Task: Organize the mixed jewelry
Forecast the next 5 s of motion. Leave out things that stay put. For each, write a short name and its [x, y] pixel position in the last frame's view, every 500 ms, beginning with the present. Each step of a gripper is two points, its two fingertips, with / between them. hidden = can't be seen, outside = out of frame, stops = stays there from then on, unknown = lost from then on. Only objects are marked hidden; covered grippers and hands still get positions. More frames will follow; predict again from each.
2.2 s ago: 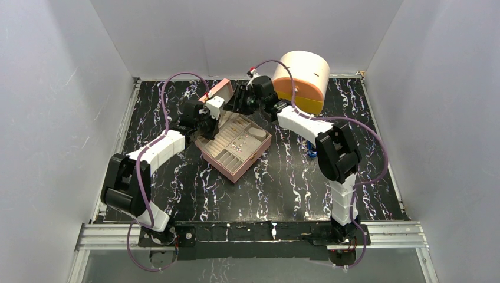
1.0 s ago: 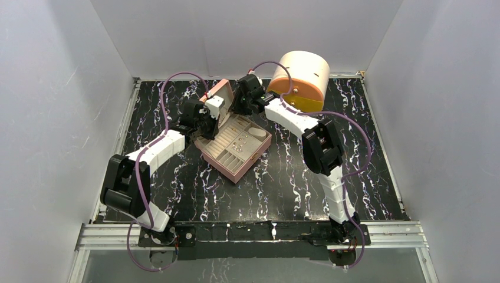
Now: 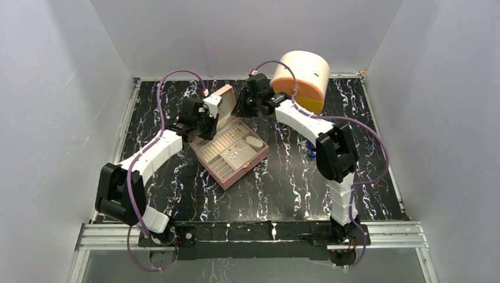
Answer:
robot's left gripper: [212, 130]/[215, 132] [210, 131]/[219, 134] [213, 130]/[223, 132] [206, 128]/[220, 127] [186, 165]/[203, 156] [199, 171]/[213, 163] [205, 161]/[220, 155] [199, 154]/[214, 147] stops
robot's right gripper: [233, 113]/[236, 114] [242, 108]/[247, 110] [249, 114]/[255, 116] [252, 121]/[263, 124] [244, 134]/[256, 134] [243, 141]/[253, 142] [258, 143]/[269, 147] [288, 141]/[301, 146] [296, 145]/[306, 146] [297, 144]/[307, 145] [301, 150]/[302, 150]

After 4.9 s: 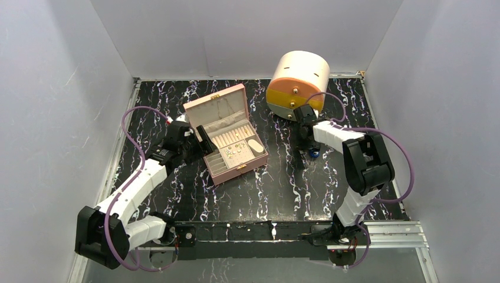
thin chain necklace: [300, 172] [300, 172] [300, 172] [300, 172] [299, 175] [297, 175] [292, 170] [279, 149] [261, 124] [251, 113] [249, 110]
robot's left gripper: [202, 155]/[216, 147] [202, 155]/[217, 147] [202, 154]/[217, 148] [200, 150]/[216, 143] [200, 150]/[216, 143] [192, 144]/[210, 137] [203, 143]/[218, 139] [210, 135]/[223, 132] [218, 118]/[227, 120] [236, 108]/[241, 111] [247, 104]/[249, 106]
robot's right gripper: [301, 148]/[303, 149] [301, 170]/[301, 170] [301, 171]/[305, 172] [300, 165]/[304, 166] [297, 170]/[299, 170] [297, 171]/[297, 171] [289, 168]/[289, 168] [275, 142]/[275, 142] [260, 115]/[260, 115] [250, 105]/[250, 105] [247, 102]/[247, 102]

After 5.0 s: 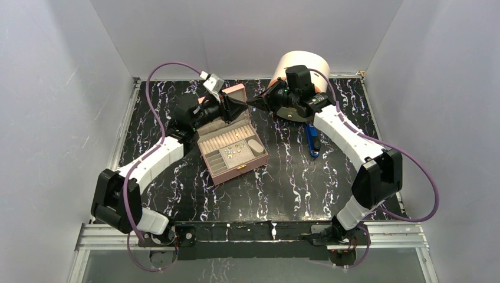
thin chain necklace: [249, 109] [251, 109] [251, 109] [251, 109] [251, 109] [251, 109] [247, 110] [240, 111] [226, 114] [215, 114] [210, 115]
robot's left gripper: [247, 104]/[249, 106] [250, 105]/[252, 106] [251, 105]/[255, 107] [247, 103]/[251, 106] [251, 106]/[253, 108] [251, 106]/[252, 107] [246, 107]/[247, 107] [216, 104]/[219, 105] [178, 112]/[192, 108] [173, 114]/[188, 105] [168, 114]/[183, 105]
robot's right gripper: [247, 102]/[247, 102] [249, 100]/[249, 100] [249, 100]/[249, 100] [250, 99]/[250, 99] [250, 99]/[250, 99] [250, 99]/[250, 99] [251, 100]/[251, 100] [237, 105]/[237, 105] [220, 111]/[220, 111] [213, 102]/[213, 102] [209, 103]/[209, 103]

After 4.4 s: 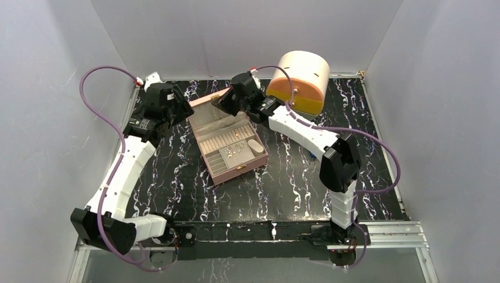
robot's left gripper: [174, 115]/[189, 106] [169, 114]/[184, 104] [168, 112]/[183, 103] [169, 110]/[185, 102] [172, 109]/[187, 102] [175, 108]/[189, 101] [178, 107]/[190, 101] stops

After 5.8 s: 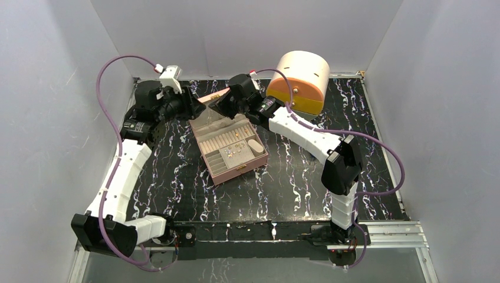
robot's left gripper: [199, 105]/[206, 106] [208, 110]/[213, 112] [207, 112]/[213, 114] [209, 107]/[213, 108] [208, 108]/[209, 108] [205, 108]/[206, 108] [206, 105]/[208, 106] stops
robot's right gripper: [211, 106]/[211, 106] [211, 105]/[211, 105] [212, 102]/[212, 102] [212, 103]/[212, 103] [212, 104]/[212, 104] [215, 104]/[215, 104] [223, 109]/[228, 112] [223, 112]/[230, 113] [234, 113]/[241, 114] stops

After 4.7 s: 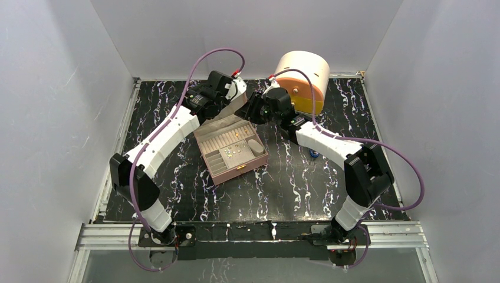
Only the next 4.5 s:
robot's left gripper: [206, 103]/[207, 104] [206, 104]/[207, 105] [205, 104]/[206, 105] [204, 102]/[205, 104] [202, 102]/[203, 103] [199, 103]/[201, 104] [196, 102]/[197, 103] [197, 96]/[199, 97] [194, 95]/[201, 99] [156, 107]/[173, 101]
robot's right gripper: [236, 113]/[242, 115] [236, 113]/[242, 115] [237, 112]/[242, 114] [236, 112]/[242, 115] [236, 115]/[242, 117] [237, 116]/[242, 119] [236, 117]/[241, 119] [235, 118]/[241, 120] [234, 118]/[240, 120] [208, 125]/[215, 122]

